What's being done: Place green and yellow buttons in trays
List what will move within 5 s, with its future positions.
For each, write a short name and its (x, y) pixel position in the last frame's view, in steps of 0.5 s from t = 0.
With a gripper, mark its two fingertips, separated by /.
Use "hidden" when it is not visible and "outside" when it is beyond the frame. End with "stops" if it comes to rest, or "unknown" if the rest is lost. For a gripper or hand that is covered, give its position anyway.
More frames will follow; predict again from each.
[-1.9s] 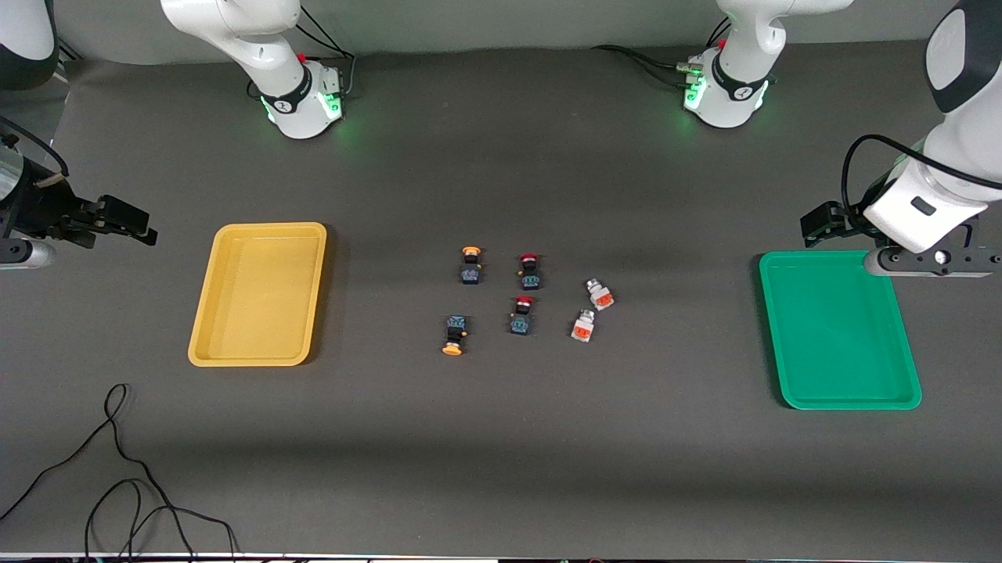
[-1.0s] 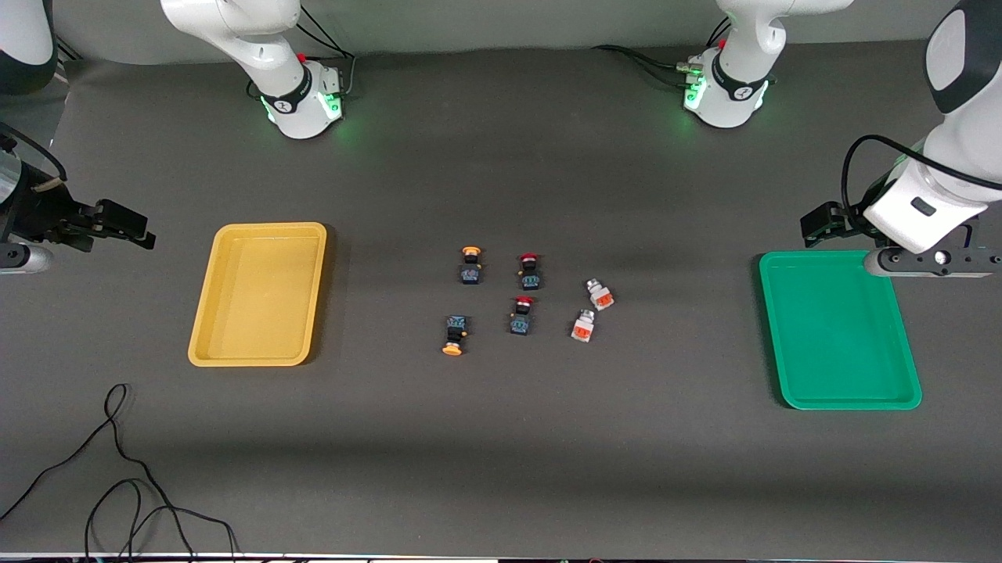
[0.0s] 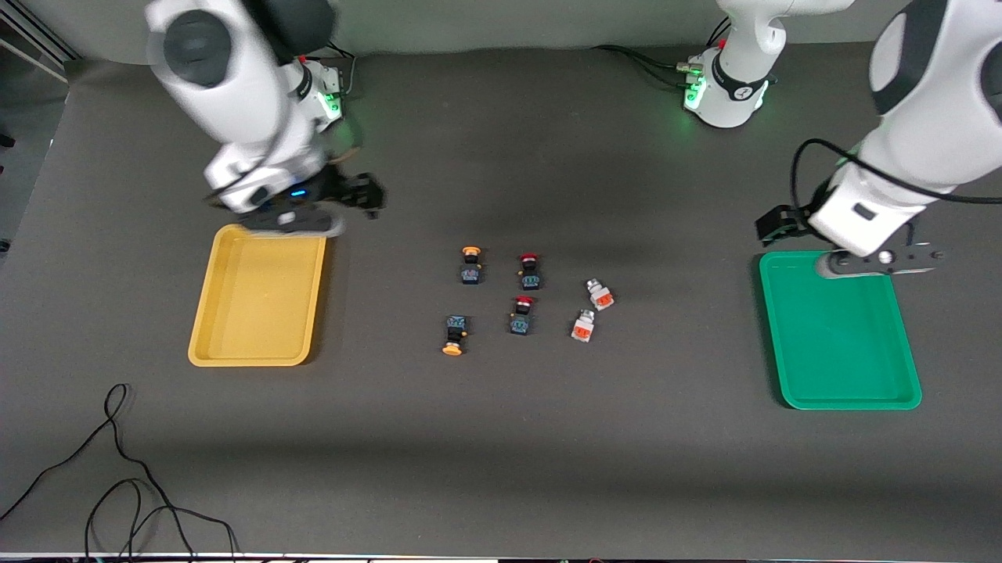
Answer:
black button with yellow cap: (471, 264) (471, 264) (471, 264) hidden hidden hidden hidden hidden hidden (227, 306) (228, 308)
white and orange button with green cap: (600, 292) (600, 292) (600, 292) (600, 292) (600, 292) hidden hidden hidden hidden (883, 299) (879, 305)
robot's left gripper: (768, 242)/(829, 236) (699, 270)/(754, 261) (641, 294)/(689, 284) (610, 300)/(651, 286) (598, 303)/(634, 285) (578, 299)/(613, 282) (587, 294)/(602, 287) (613, 286)/(626, 279) (705, 263)/(722, 257) (830, 276)/(849, 274) (870, 298)/(888, 297)
robot's right gripper: (314, 214)/(368, 215) (412, 186)/(463, 190) (426, 239)/(470, 243) (445, 265)/(484, 268) (452, 269)/(486, 271) (461, 275)/(477, 276) (429, 259)/(449, 261) (275, 285)/(298, 283) (178, 295)/(200, 291) (206, 305)/(223, 301) (216, 316)/(240, 311)

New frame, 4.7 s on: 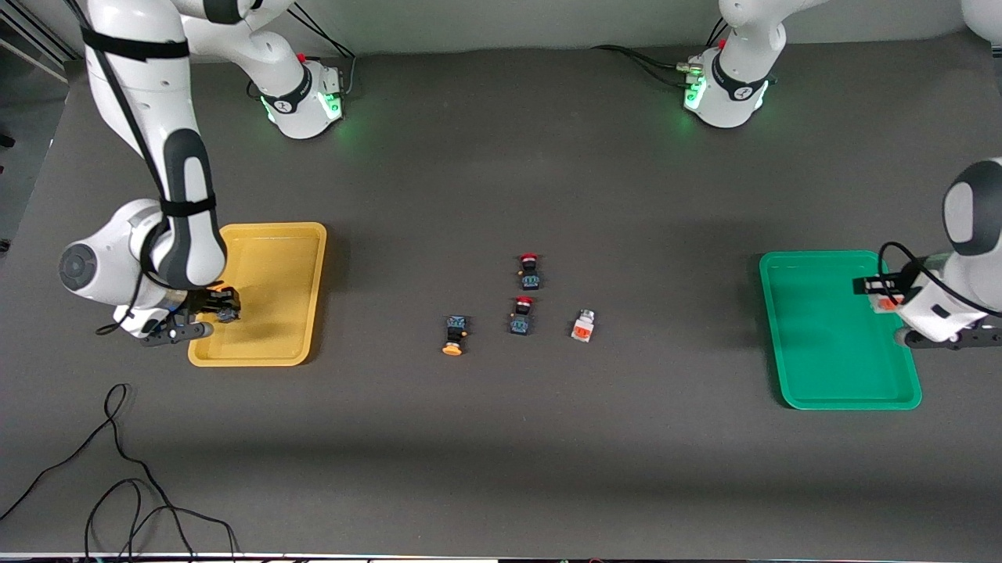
black button with yellow cap: (454, 335) (454, 335) (454, 335) (454, 335) (454, 335) (454, 335) (454, 335) (450, 334) (424, 330) (347, 319) (221, 306)
white and orange button with green cap: (883, 299) (875, 311) (868, 319) (862, 319) stops
robot's left gripper: (866, 286)/(885, 285) (863, 307)/(880, 306) (853, 311)/(869, 310) (847, 311)/(879, 309) (848, 304)/(894, 301) (796, 304)/(843, 294) (667, 313)/(714, 301) (582, 316)/(628, 314) (559, 320)/(601, 322) (563, 327)/(597, 329) (576, 328)/(595, 328)
robot's right gripper: (219, 309)/(236, 306) (205, 320)/(240, 312) (160, 313)/(208, 303) (285, 299)/(336, 295) (404, 294)/(451, 301) (419, 320)/(460, 329) (429, 328)/(468, 338) (439, 335)/(460, 340) (425, 328)/(444, 333) (340, 316)/(363, 316) (214, 307)/(237, 303)

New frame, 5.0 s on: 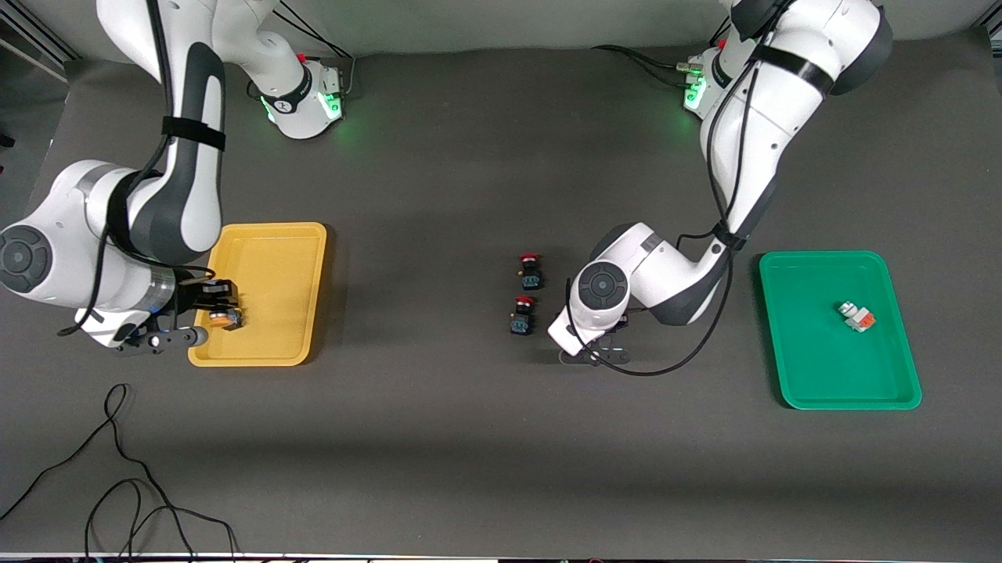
black button with yellow cap: (215, 305) (246, 307) (272, 309) stops
white and orange button with green cap: hidden hidden hidden (839, 316) (823, 317) (808, 317) stops
robot's left gripper: (578, 328)/(597, 328) (647, 300)/(670, 296) (775, 294)/(801, 291) (825, 309)/(851, 308) (810, 319)/(831, 319) (794, 318)/(819, 316) (829, 305)/(881, 301) (874, 251)/(944, 242) (861, 240)/(934, 235) (856, 242)/(927, 238) (832, 242)/(902, 238)
robot's right gripper: (212, 305)/(235, 302) (249, 306)/(269, 302) (261, 309)/(279, 305) (249, 315)/(289, 307) (198, 310)/(244, 298) (154, 298)/(206, 284) (161, 277)/(218, 269) (114, 249)/(170, 244) (92, 233)/(149, 229) (84, 235)/(143, 233) (84, 235)/(143, 233)

